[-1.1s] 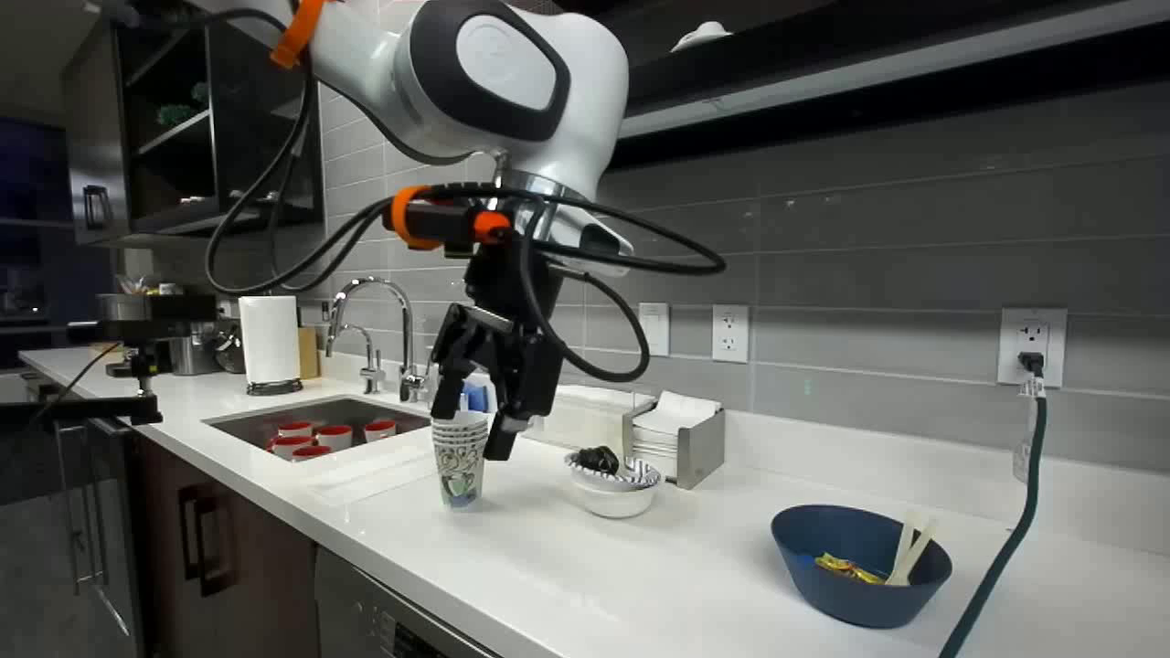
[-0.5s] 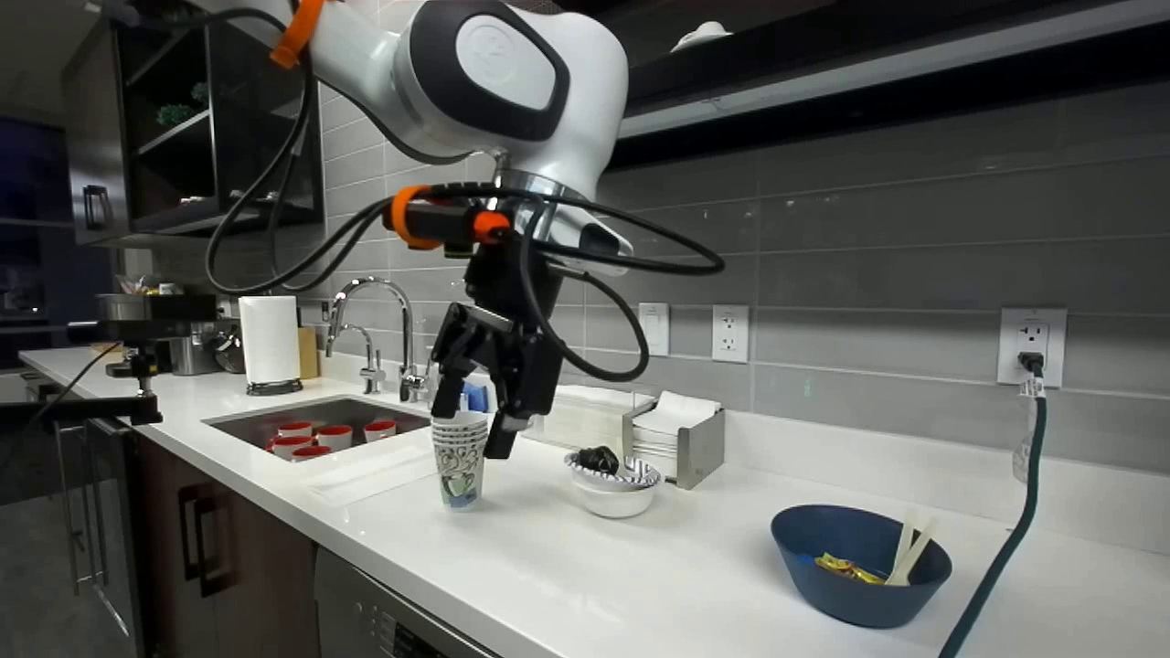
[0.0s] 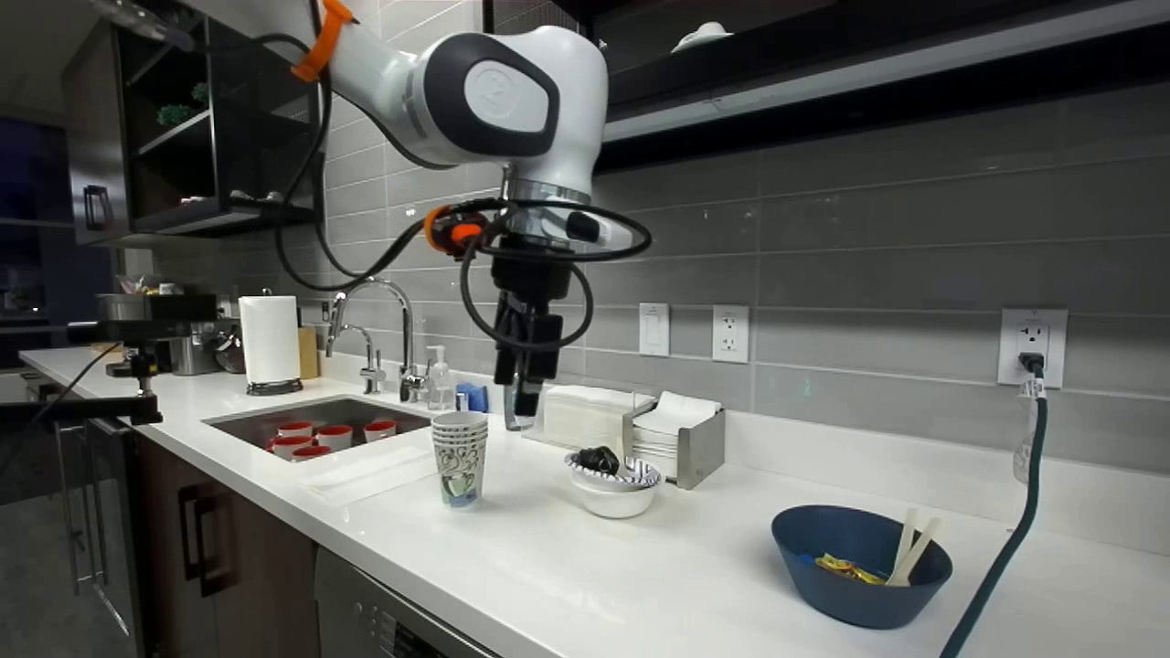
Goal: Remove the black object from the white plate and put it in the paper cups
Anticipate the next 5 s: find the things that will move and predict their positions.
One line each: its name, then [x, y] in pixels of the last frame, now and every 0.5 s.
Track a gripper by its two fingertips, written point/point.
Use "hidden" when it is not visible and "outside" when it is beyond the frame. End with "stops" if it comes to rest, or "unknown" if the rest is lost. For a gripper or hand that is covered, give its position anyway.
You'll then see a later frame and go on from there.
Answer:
black object: [596, 462] [596, 462] [596, 462] [596, 462] [596, 462] [598, 463] [614, 454] [619, 413] [561, 376] [455, 361] [437, 378]
gripper: [523, 414]/[504, 387] [606, 450]/[598, 426] [573, 432]/[566, 414] [588, 448]/[573, 430] [601, 466]/[585, 447] [608, 471]/[596, 458] [614, 465]/[609, 459] [651, 416]/[647, 411] [562, 379]/[556, 373] [462, 364]/[452, 359] [446, 381]/[437, 376]

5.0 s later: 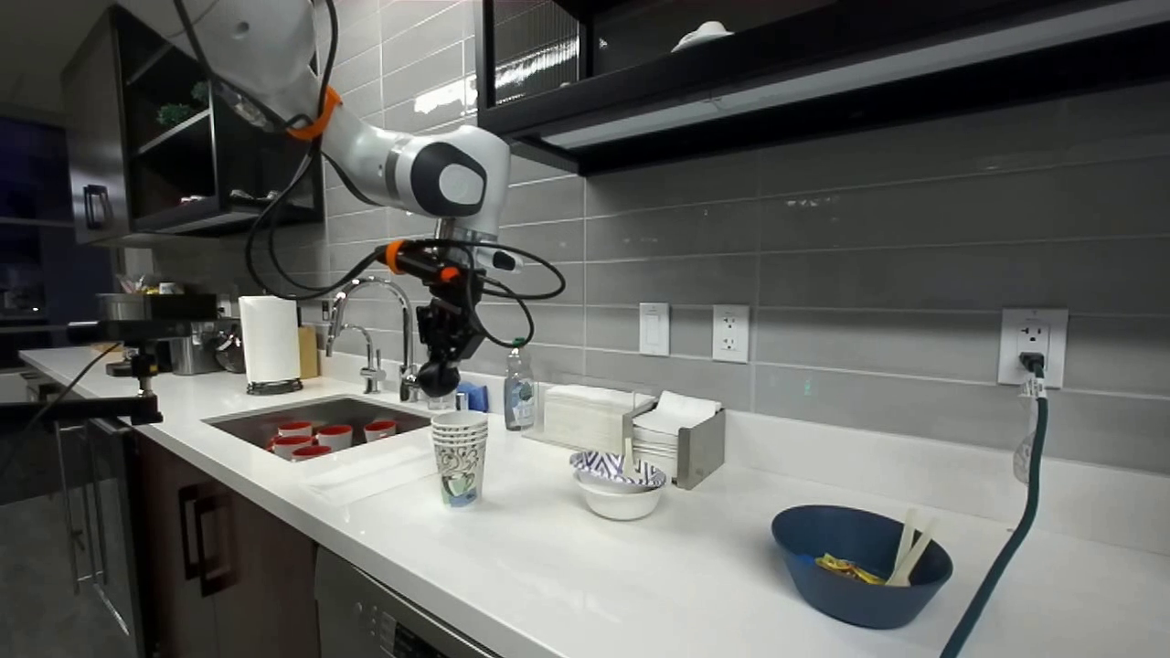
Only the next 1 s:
gripper: [446, 381]/[437, 376] [466, 394]/[441, 379] [492, 391]/[455, 377]

